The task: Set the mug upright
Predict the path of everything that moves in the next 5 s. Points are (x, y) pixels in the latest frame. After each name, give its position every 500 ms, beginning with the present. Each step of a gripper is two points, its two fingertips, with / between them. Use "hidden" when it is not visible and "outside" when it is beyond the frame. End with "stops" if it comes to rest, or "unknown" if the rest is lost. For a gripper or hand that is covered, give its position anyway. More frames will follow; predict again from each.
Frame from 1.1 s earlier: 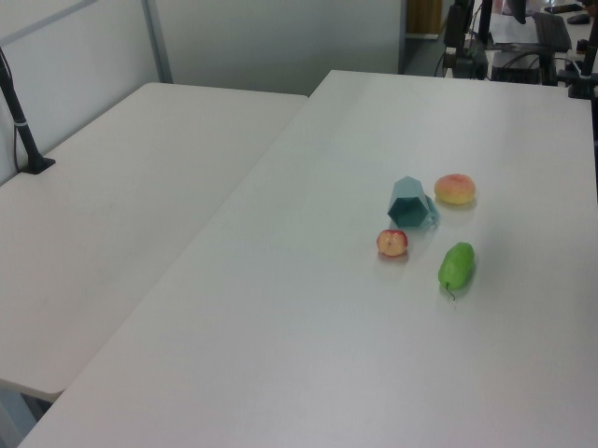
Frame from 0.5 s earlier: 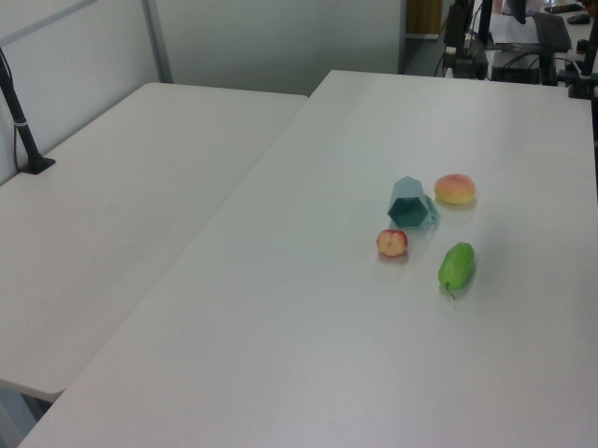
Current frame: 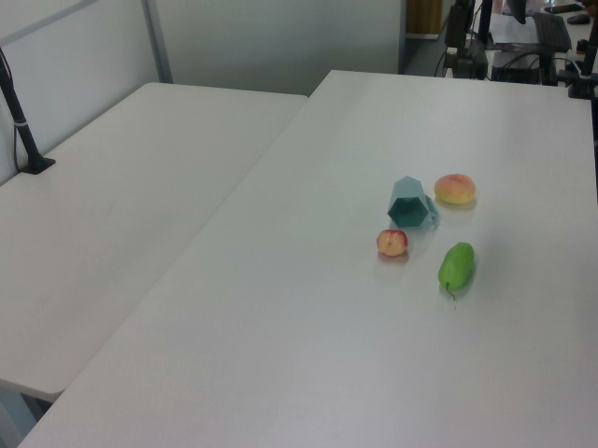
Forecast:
teal hexagonal mug: (410, 203) (410, 203) (410, 203) (410, 203) (410, 203) (410, 203) (410, 202) (408, 202) (405, 195) (396, 177) (394, 134)
gripper: (457, 56)/(450, 68) (452, 62)/(447, 77) (436, 92)/(423, 116) (423, 139)/(411, 172) (423, 168)/(415, 205) (417, 172)/(409, 211) (416, 168)/(408, 206) (413, 178)/(410, 196) (411, 177)/(410, 181) (402, 171)/(400, 174) (400, 131)/(399, 133)

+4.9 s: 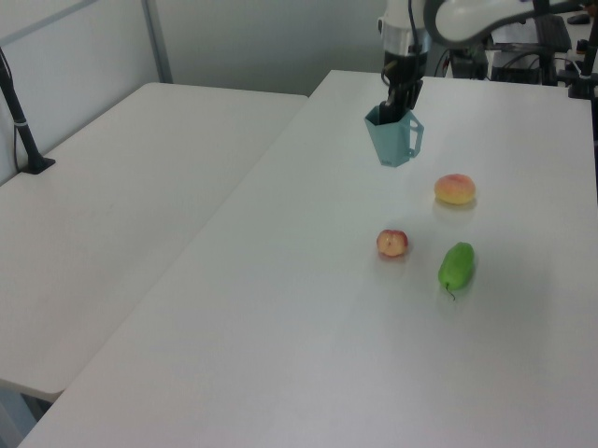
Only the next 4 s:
teal hexagonal mug: (392, 136) (402, 120) (389, 136) (387, 159) (387, 166) stops
gripper: (400, 134)/(398, 136) (408, 120)/(407, 121) (393, 137)/(392, 138) (388, 158)/(388, 159) (387, 158)/(384, 166) (382, 118)/(376, 131) (434, 58)/(420, 61) (479, 33)/(456, 38) (463, 43)/(446, 52)

